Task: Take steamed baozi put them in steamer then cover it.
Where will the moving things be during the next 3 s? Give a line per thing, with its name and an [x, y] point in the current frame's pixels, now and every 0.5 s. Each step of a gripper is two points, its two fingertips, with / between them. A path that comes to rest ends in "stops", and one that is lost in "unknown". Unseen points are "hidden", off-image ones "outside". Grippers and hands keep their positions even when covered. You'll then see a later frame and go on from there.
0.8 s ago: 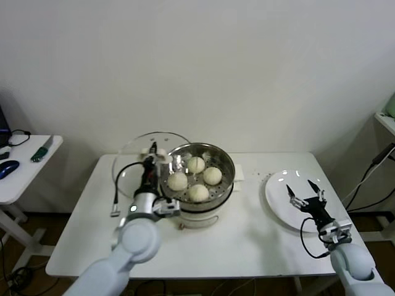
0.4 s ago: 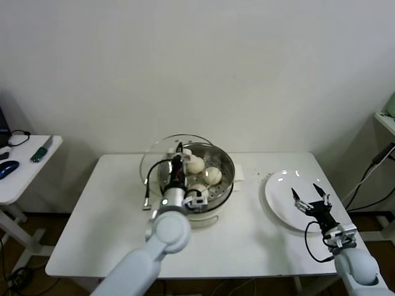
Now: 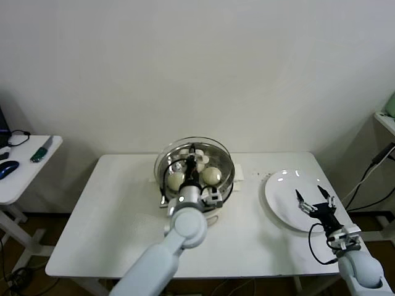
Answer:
robot's left gripper: [193, 144]/[193, 146] [197, 147]/[197, 149] [197, 150]/[198, 151] [198, 151]/[198, 153] [197, 149]/[198, 158] [189, 146]/[193, 164] [153, 144]/[166, 162]

